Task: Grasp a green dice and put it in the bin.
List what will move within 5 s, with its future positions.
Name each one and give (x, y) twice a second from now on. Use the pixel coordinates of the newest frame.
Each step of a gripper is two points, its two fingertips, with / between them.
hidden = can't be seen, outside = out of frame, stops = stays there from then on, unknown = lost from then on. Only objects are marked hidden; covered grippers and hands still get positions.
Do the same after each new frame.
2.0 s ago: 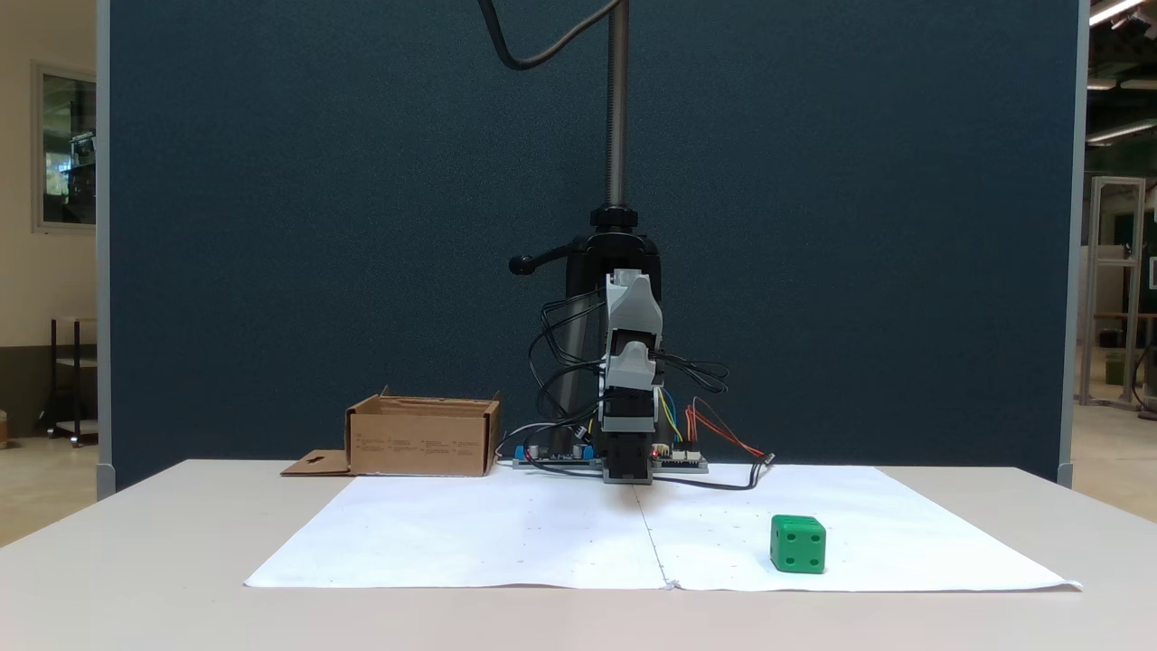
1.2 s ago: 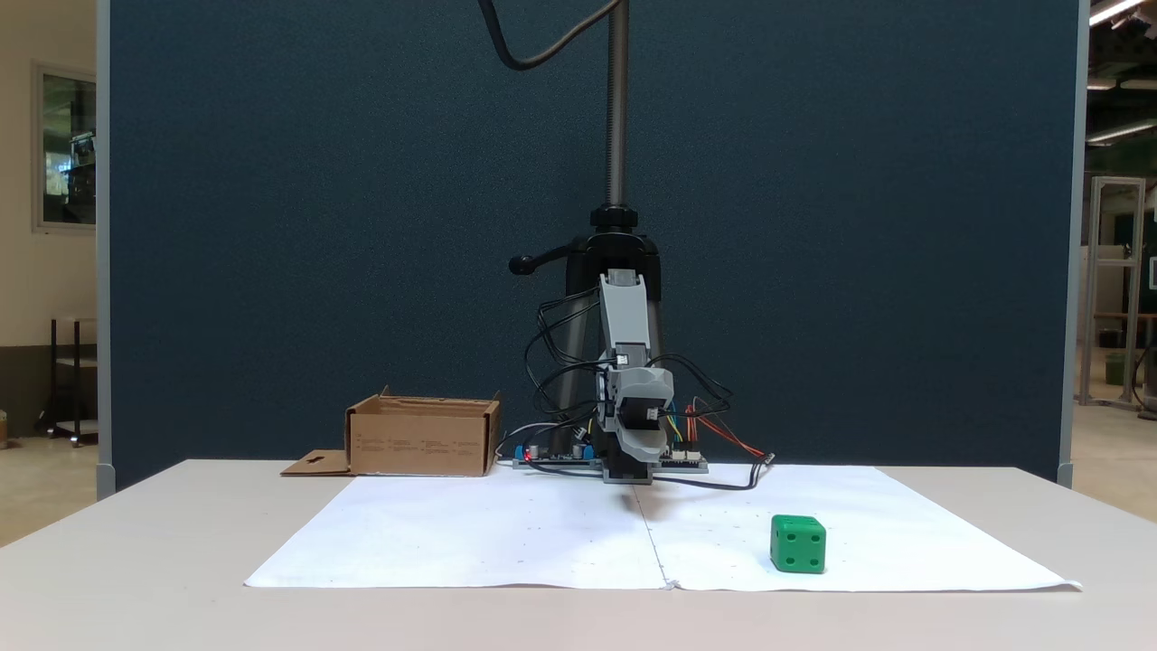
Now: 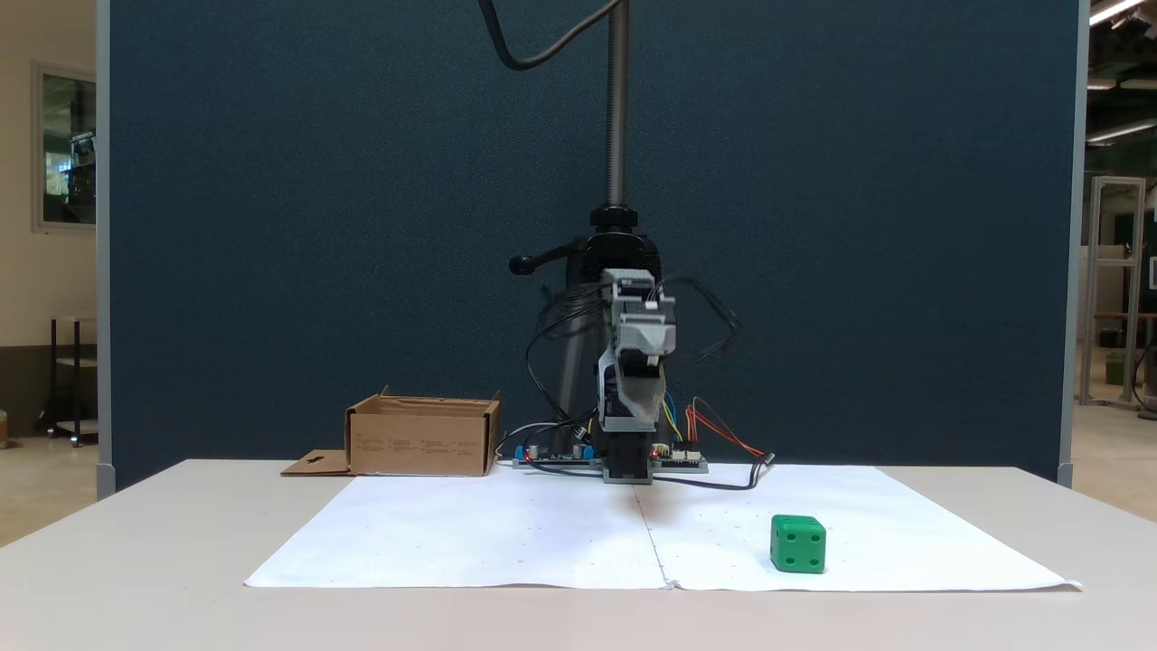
robot gripper: (647, 367)/(644, 409) (661, 291)/(650, 336) (668, 300)/(652, 331) (678, 318)/(664, 342) (714, 322)/(700, 345) (740, 316)/(722, 344) (754, 349)/(741, 372) (780, 377)/(767, 395) (793, 415)/(781, 426) (789, 432)/(779, 439) (791, 436)/(782, 443)

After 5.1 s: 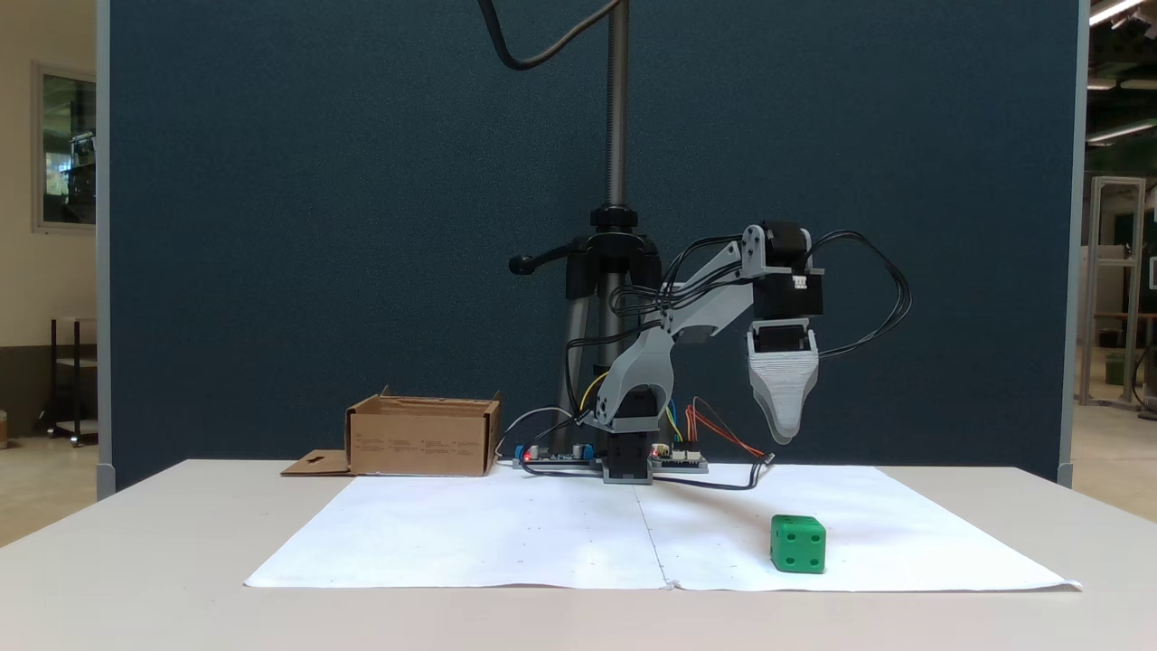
robot gripper: (792, 436)/(783, 443) (788, 450)/(783, 452) (786, 500)/(787, 496) (784, 528)/(788, 524) (781, 547)/(786, 541) (781, 552)/(786, 544) (795, 552)/(793, 544) (808, 555)/(798, 546) (788, 558)/(787, 549) stops

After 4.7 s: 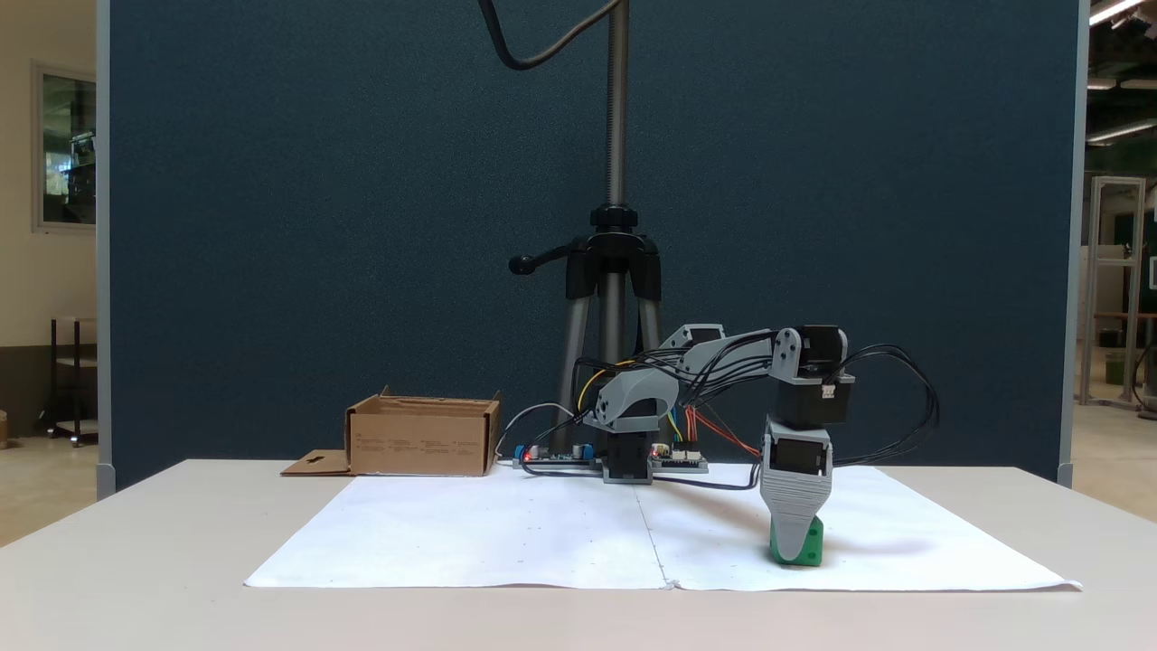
green dice: (795, 539) (795, 538) (747, 517) (612, 426) (484, 317) (438, 329) (431, 375) hidden hidden hidden hidden
robot gripper: (788, 559)/(786, 550) (787, 560)/(786, 551) (733, 540)/(736, 533) (588, 445)/(609, 444) (456, 325)/(498, 335) (414, 336)/(456, 344) (410, 384)/(452, 386) (405, 385)/(452, 391) (397, 357)/(449, 374) (402, 330)/(458, 355) (467, 309)/(522, 335)

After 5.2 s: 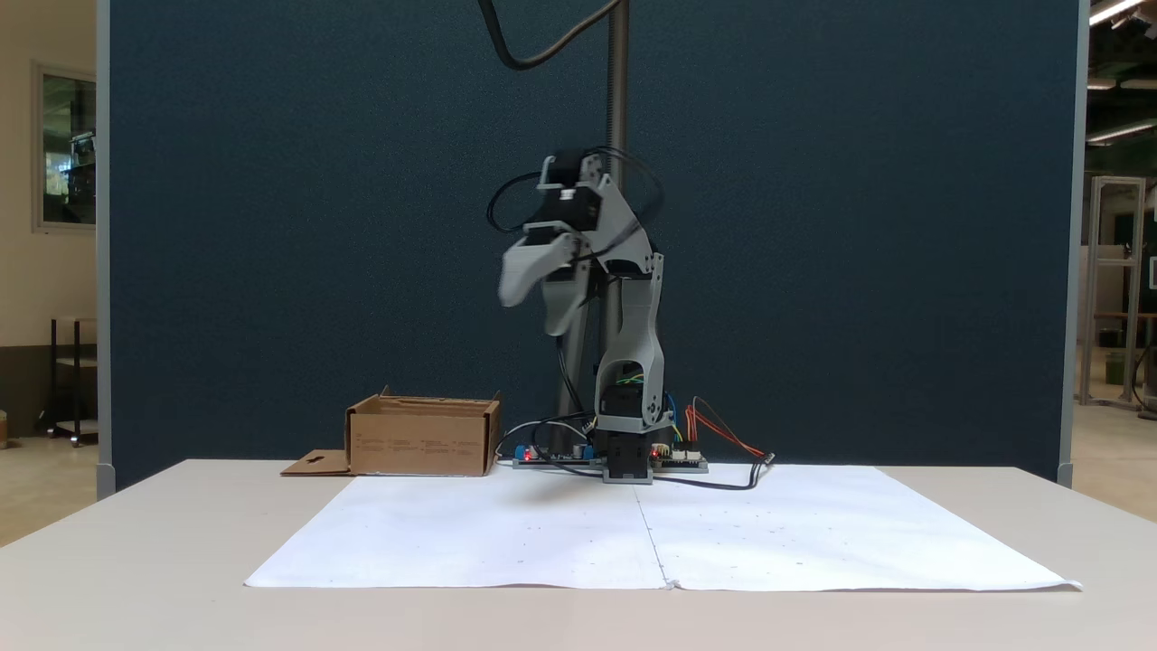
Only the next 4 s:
robot gripper: (508, 304)/(553, 333) (600, 327)/(613, 358) (600, 331)/(611, 383) (593, 424)/(603, 468) (616, 433)/(618, 489) (628, 382)/(627, 454) (632, 318)/(628, 395) (641, 279)/(633, 353) (651, 280)/(644, 351)

